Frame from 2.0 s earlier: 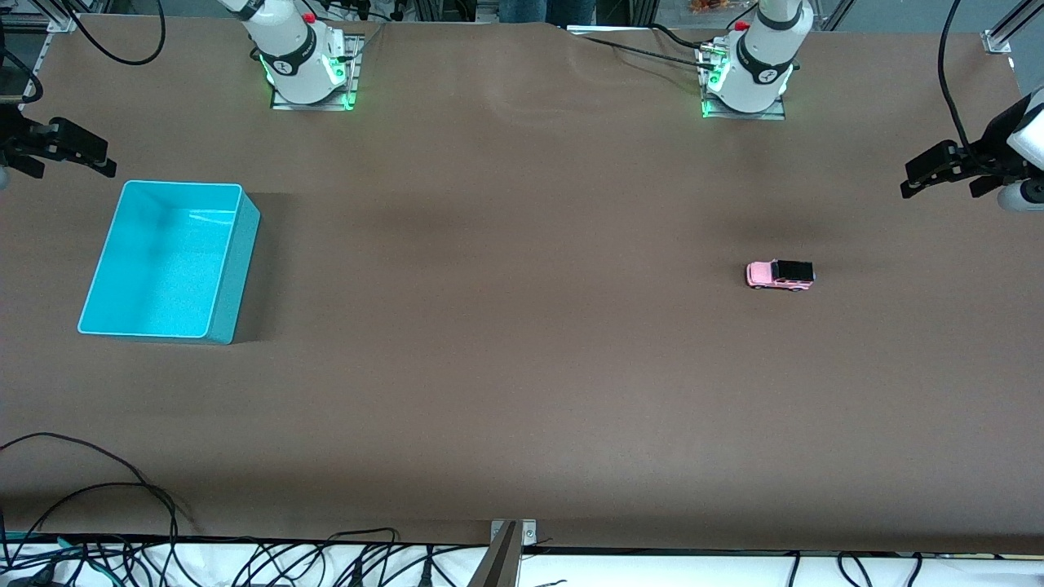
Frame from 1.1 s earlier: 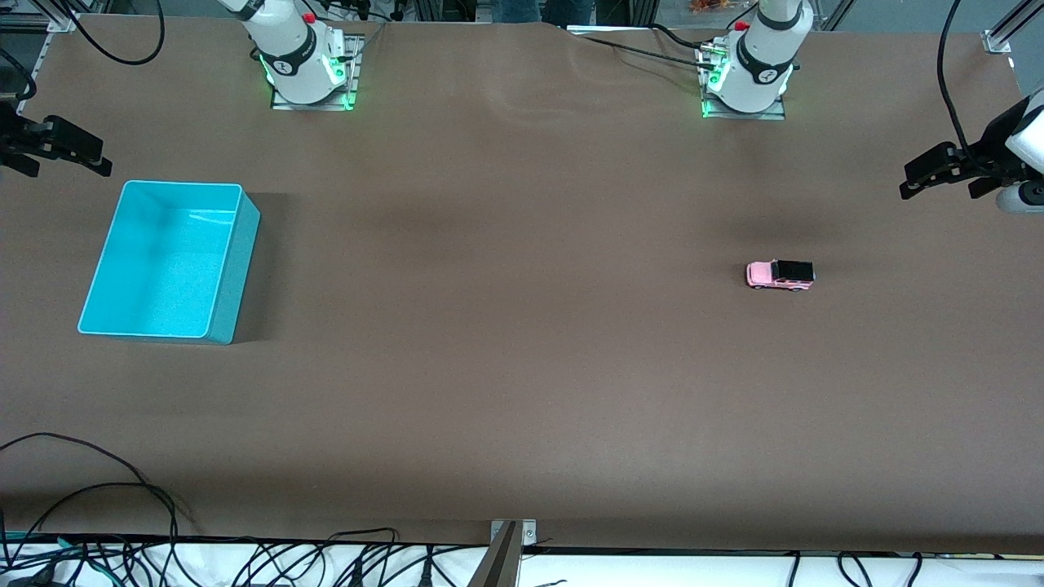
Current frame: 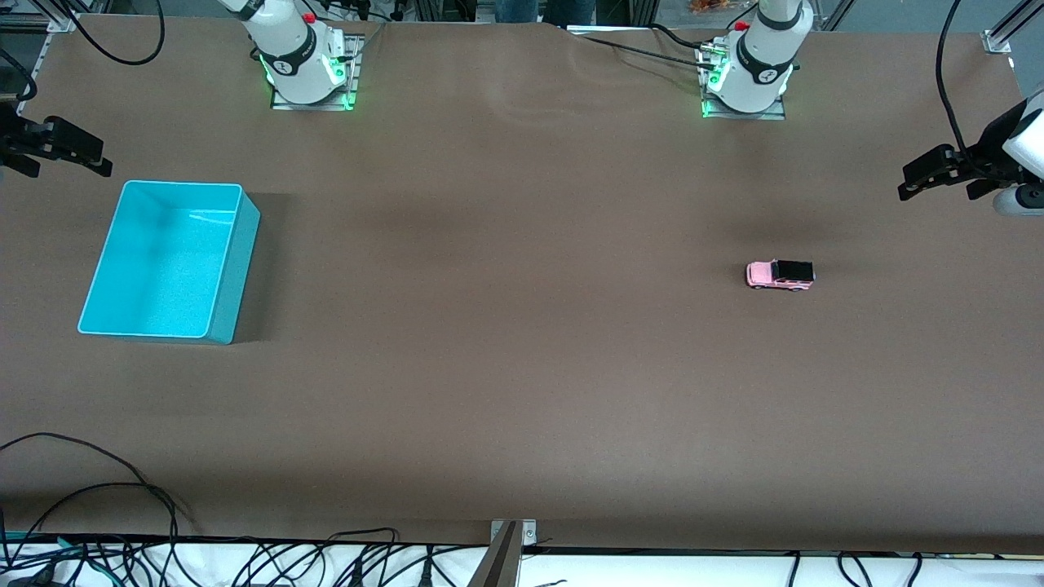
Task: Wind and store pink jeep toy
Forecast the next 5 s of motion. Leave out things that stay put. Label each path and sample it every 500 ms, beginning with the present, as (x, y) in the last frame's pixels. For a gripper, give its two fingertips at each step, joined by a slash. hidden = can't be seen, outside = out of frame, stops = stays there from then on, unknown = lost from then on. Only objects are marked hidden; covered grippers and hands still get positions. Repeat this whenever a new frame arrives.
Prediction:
robot's left gripper: (903, 194)/(967, 193) (904, 194)/(968, 193) (902, 194)/(966, 193) (894, 209)/(958, 209) (897, 220)/(962, 221) stops

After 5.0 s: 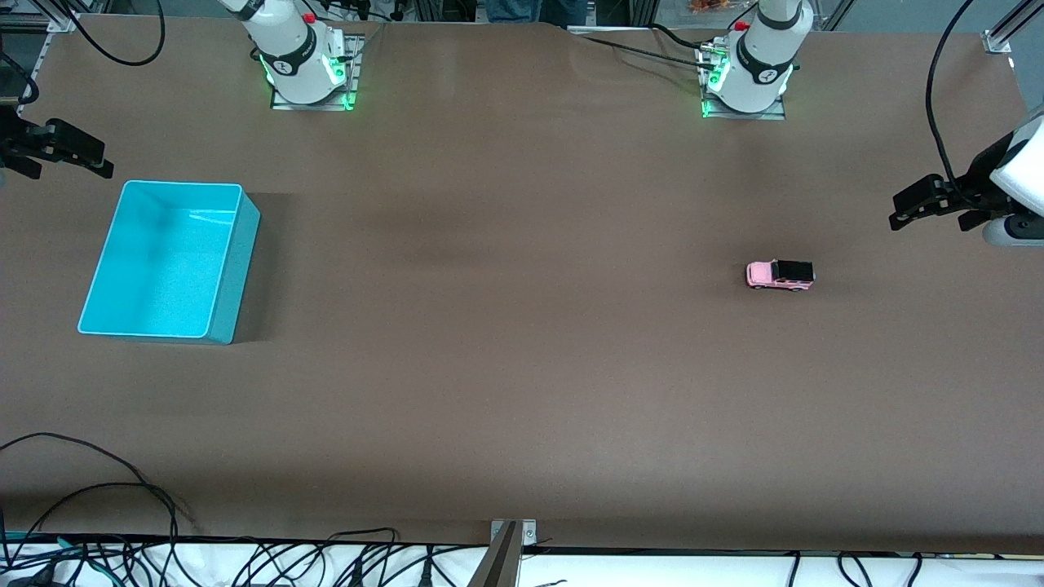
robot's left gripper: (894, 223)/(959, 224) (894, 223)/(959, 224) (894, 223)/(959, 224) (894, 224)/(958, 224) (894, 224)/(958, 224) (894, 224)/(958, 225) (894, 224)/(958, 225) (893, 225)/(956, 226) (893, 236)/(948, 217) (880, 258)/(909, 212) (853, 281)/(856, 230)

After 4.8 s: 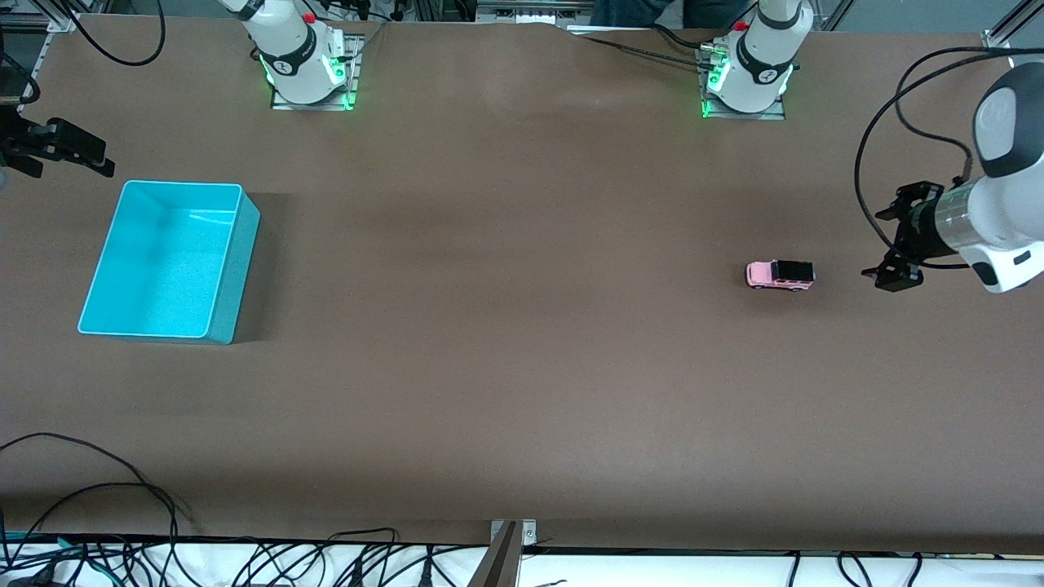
pink toy jeep: (780, 276) (780, 276) (780, 276) (780, 276) (780, 276) (780, 276) (759, 276) (739, 277) (749, 278) (772, 280) (806, 282)
robot's left gripper: (866, 273)/(878, 220) (848, 289)/(843, 239) (818, 290)/(809, 246) (800, 288)/(792, 248) (791, 293)/(784, 253) (785, 286)/(782, 264) (767, 290)/(764, 269) (743, 286)/(740, 265) (751, 287)/(749, 266) (777, 289)/(775, 268) (813, 292)/(811, 271)

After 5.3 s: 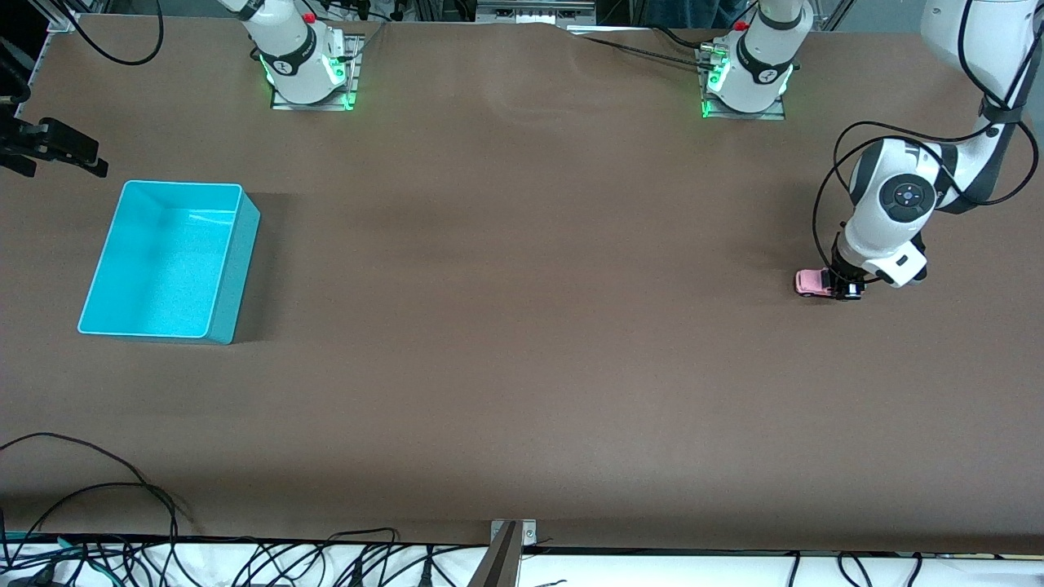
pink toy jeep: (829, 284) (829, 284) (800, 281) (742, 276) (652, 268) (543, 258) (431, 248) (336, 237) (291, 232) stops
robot's left gripper: (837, 293)/(835, 272) (840, 302)/(836, 268) (892, 313)/(882, 271) (921, 318)/(923, 270) (952, 303)/(982, 259) (956, 268)/(1017, 254) (940, 263)/(1003, 257) stops

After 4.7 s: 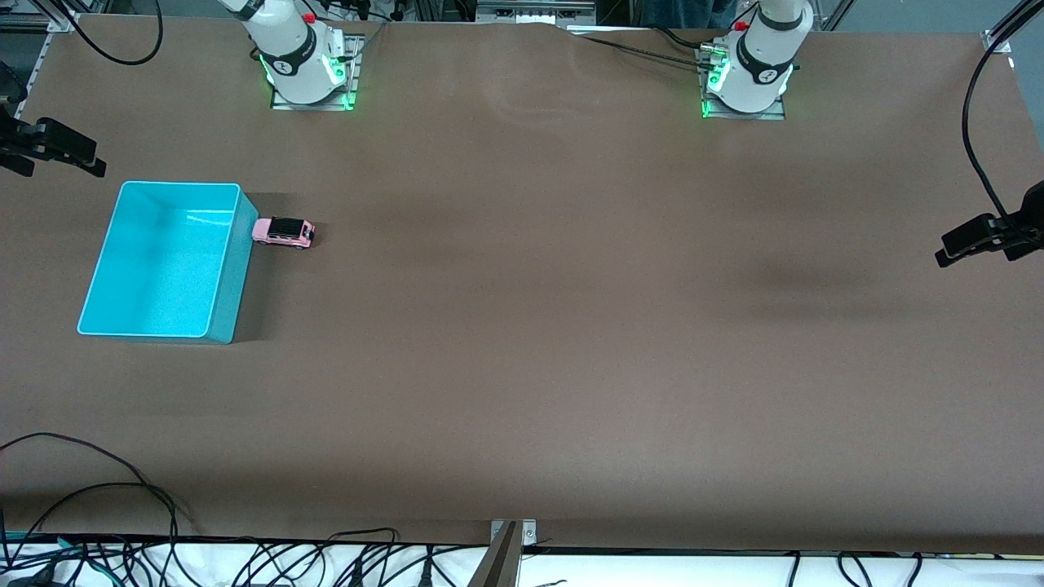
robot's right gripper: (34, 170)/(100, 170) (34, 170)/(100, 170) (38, 173)/(104, 174) (60, 200)/(124, 199) (114, 230)/(173, 227) (171, 222)/(225, 216) (198, 218)/(248, 211) (225, 212)/(270, 219) (254, 199)/(291, 221) (274, 206)/(294, 241) (284, 205)/(293, 243)

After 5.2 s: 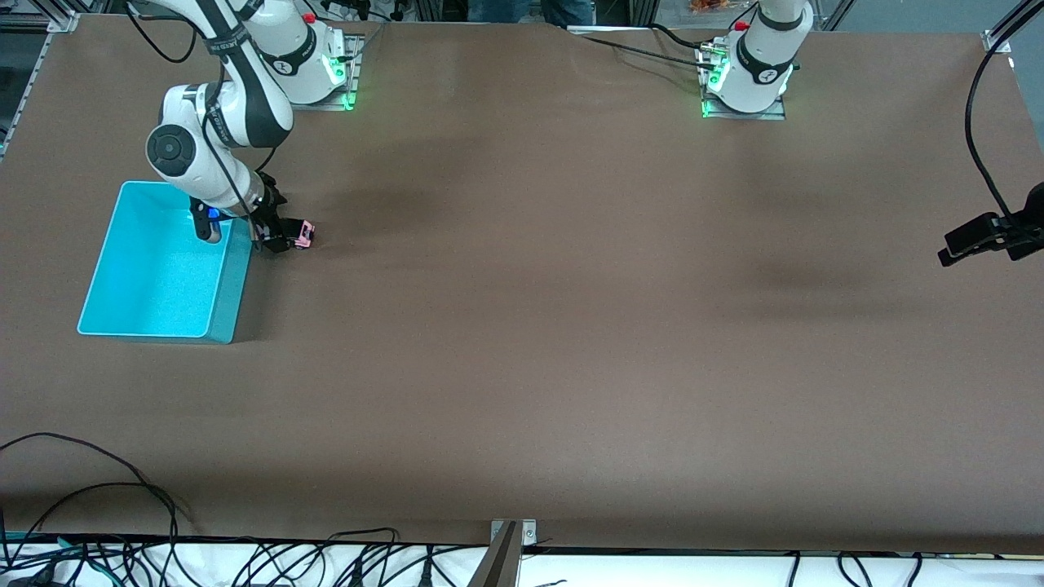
pink toy jeep: (284, 232) (284, 232) (284, 232) (281, 237) (271, 248) (258, 259) (220, 256) (178, 245) (168, 238) (178, 238) (178, 238)
robot's left gripper: (944, 259)/(1008, 254) (945, 259)/(1009, 254) (944, 260)/(1007, 255) (936, 263)/(999, 258) (930, 265)/(991, 262) stops
robot's right gripper: (281, 204)/(288, 243) (279, 206)/(285, 244) (283, 207)/(289, 244) (284, 223)/(286, 244) (273, 237)/(273, 258) (261, 245)/(266, 266) (215, 240)/(227, 258) (170, 228)/(186, 243) (163, 226)/(180, 239) (170, 222)/(188, 234) (160, 215)/(192, 236)

